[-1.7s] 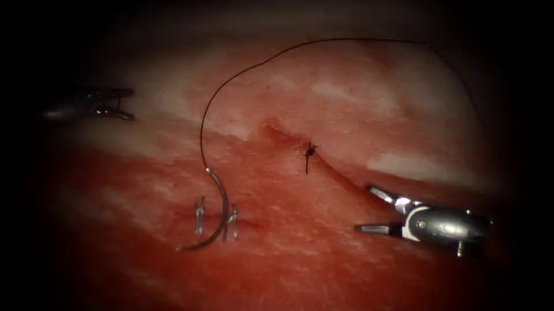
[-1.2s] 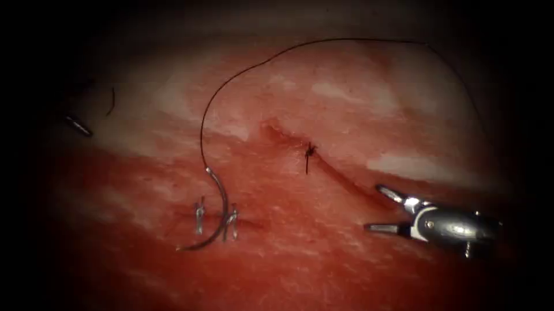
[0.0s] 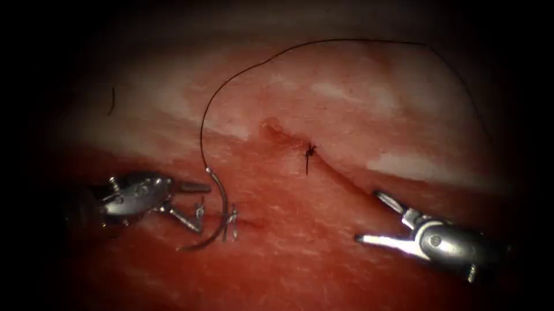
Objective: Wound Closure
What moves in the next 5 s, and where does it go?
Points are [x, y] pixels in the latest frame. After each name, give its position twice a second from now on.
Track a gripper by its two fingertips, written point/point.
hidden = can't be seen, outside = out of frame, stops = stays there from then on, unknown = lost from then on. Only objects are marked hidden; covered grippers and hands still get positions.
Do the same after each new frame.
curved suture needle: [215, 219] [215, 219] [215, 219] [214, 220] [224, 222] [252, 207] [283, 189] [314, 171] [314, 173] [315, 181] [323, 186]
long black suture thread: [333, 56] [333, 56] [333, 56] [335, 55] [350, 75] [361, 74] [370, 67] [379, 60] [377, 65] [377, 72] [396, 94]
left gripper: [210, 188]/[201, 232] [199, 200]/[202, 255] [211, 222]/[217, 263] [213, 228]/[217, 254] [210, 237]/[210, 246] [232, 223]/[232, 229] [262, 203]/[262, 210] [292, 182]/[292, 191] [292, 185]/[292, 195] [289, 175]/[294, 220] [295, 154]/[302, 229]
right gripper: [375, 193]/[356, 238] [371, 194]/[352, 239] [368, 194]/[349, 239] [366, 195]/[347, 240] [365, 196]/[346, 241] [357, 181]/[339, 223] [348, 162]/[331, 201] [339, 143]/[323, 179] [323, 143]/[311, 171] [323, 153]/[319, 166] [341, 160]/[338, 174]

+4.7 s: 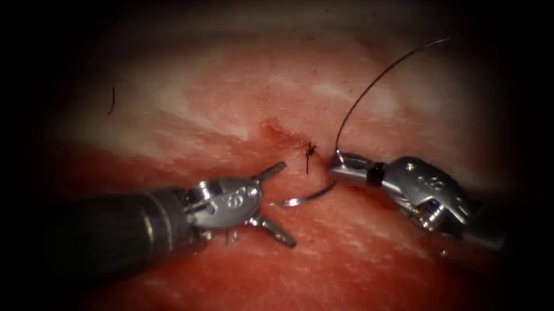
curved suture needle: [318, 187] [327, 186] [333, 176] [325, 178] [327, 180] [322, 167] [331, 156] [333, 165] [332, 171] [335, 170] [333, 176]
long black suture thread: [381, 76] [407, 106] [437, 144] [437, 151] [430, 140] [414, 113] [396, 82] [385, 87] [390, 92] [405, 105] [396, 102]
left gripper: [285, 164]/[294, 244] [302, 148]/[307, 219] [306, 155]/[312, 203] [319, 160]/[322, 199] [323, 182]/[321, 190] [329, 169]/[325, 175] [334, 164]/[332, 170] [343, 176]/[340, 183] [345, 182]/[342, 188] [345, 184]/[342, 190] [322, 152]/[340, 198]
right gripper: [333, 156]/[330, 170] [345, 162]/[343, 177] [349, 162]/[347, 179] [342, 166]/[340, 182] [337, 164]/[336, 182] [336, 138]/[326, 194] [338, 113]/[317, 168] [342, 111]/[320, 162] [338, 122]/[314, 171] [333, 136]/[325, 154] [332, 141]/[323, 159]

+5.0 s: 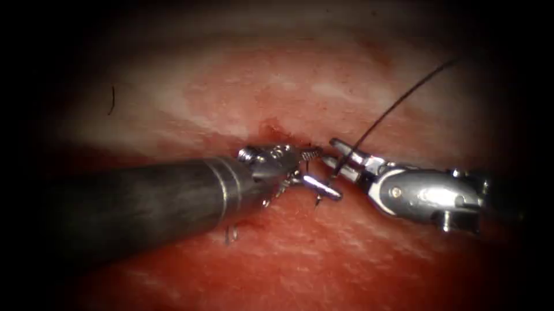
curved suture needle: [333, 176] [375, 161] [378, 149] [373, 148] [374, 148] [372, 148] [368, 149] [364, 149] [360, 148] [355, 149] [346, 164]
long black suture thread: [396, 102] [433, 94] [423, 86] [412, 79] [398, 79] [396, 80] [393, 84] [392, 87] [392, 90] [395, 124] [388, 128]
left gripper: [322, 152]/[340, 198] [311, 152]/[321, 215] [333, 192]/[334, 209] [333, 208]/[334, 226] [329, 202]/[330, 221] [331, 185]/[333, 200] [329, 185]/[330, 200] [325, 194]/[325, 208] stops
right gripper: [332, 141]/[323, 159] [375, 126]/[366, 141] [380, 116]/[372, 130] [376, 117]/[369, 130] [375, 113]/[368, 126] [373, 114]/[366, 128] [368, 117]/[361, 130] [363, 116]/[357, 129] [359, 117]/[353, 130] [357, 121]/[351, 132] [350, 135]/[344, 147]

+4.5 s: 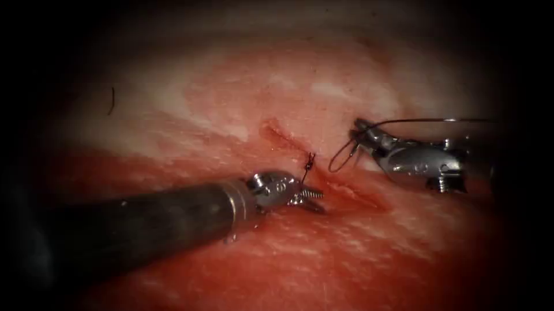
curved suture needle: [355, 149] [346, 164] [338, 178] [335, 187] [334, 194] [337, 191] [341, 187] [338, 195] [333, 205] [327, 212] [329, 211]
long black suture thread: [395, 124] [388, 128] [381, 133] [380, 154] [381, 174] [384, 157] [390, 126] [384, 150] [376, 189] [345, 142] [345, 151]
right gripper: [357, 121]/[351, 132] [350, 135]/[344, 147] [343, 150]/[337, 162] [339, 159]/[333, 171] [336, 166]/[331, 178] [340, 166]/[333, 178] [346, 161]/[337, 174] [342, 167]/[334, 180] [335, 177]/[329, 189] [327, 187]/[323, 199] [331, 184]/[326, 199]

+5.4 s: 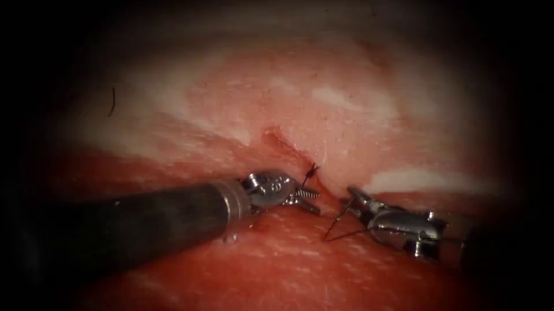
curved suture needle: [345, 211] [360, 210] [371, 194] [375, 183] [374, 174] [375, 167] [376, 162] [374, 155] [369, 152] [364, 158] [357, 168]
long black suture thread: [395, 227] [414, 227] [420, 225] [423, 214] [424, 198] [424, 177] [429, 167] [436, 143] [432, 108] [400, 67] [387, 67]
left gripper: [319, 195]/[319, 213] [320, 196]/[321, 213] [328, 197]/[330, 215] stops
right gripper: [350, 187]/[344, 201] [364, 186]/[357, 198] [373, 172]/[366, 182] [376, 162]/[369, 173] [375, 156]/[369, 168] [376, 150]/[370, 163] [380, 144]/[374, 158] [380, 136]/[374, 150] [376, 130]/[372, 142] [370, 125]/[366, 135] [360, 135]/[356, 146]

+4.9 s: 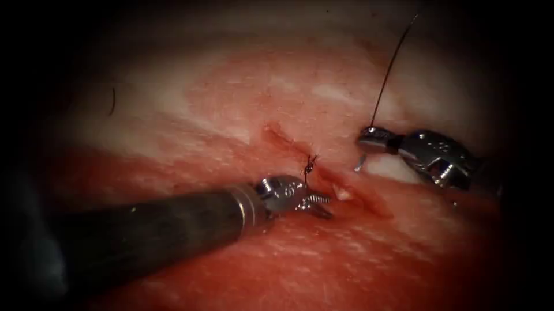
curved suture needle: [357, 167] [355, 175] [352, 182] [349, 187] [347, 190] [348, 187] [349, 185] [348, 187] [345, 201] [349, 187] [349, 186]
long black suture thread: [390, 67] [379, 67] [368, 67] [342, 70] [322, 72] [336, 70] [349, 68] [360, 66] [361, 62] [368, 61] [381, 59]
left gripper: [331, 200]/[332, 217] [330, 200]/[332, 217] [330, 200]/[332, 218] [329, 200]/[331, 217] [329, 199]/[330, 216] [329, 199]/[330, 216] [329, 199]/[330, 217] [329, 200]/[331, 217] [327, 198]/[327, 218] [324, 191]/[320, 222] [339, 196]/[329, 227]
right gripper: [362, 132]/[357, 143] [354, 147]/[350, 156] [345, 163]/[342, 169] [339, 157]/[332, 174] [335, 148]/[325, 175] [337, 147]/[329, 168] [338, 146]/[333, 160] [338, 150]/[335, 159] [336, 165]/[331, 176] [352, 149]/[344, 172] [382, 141]/[374, 164]

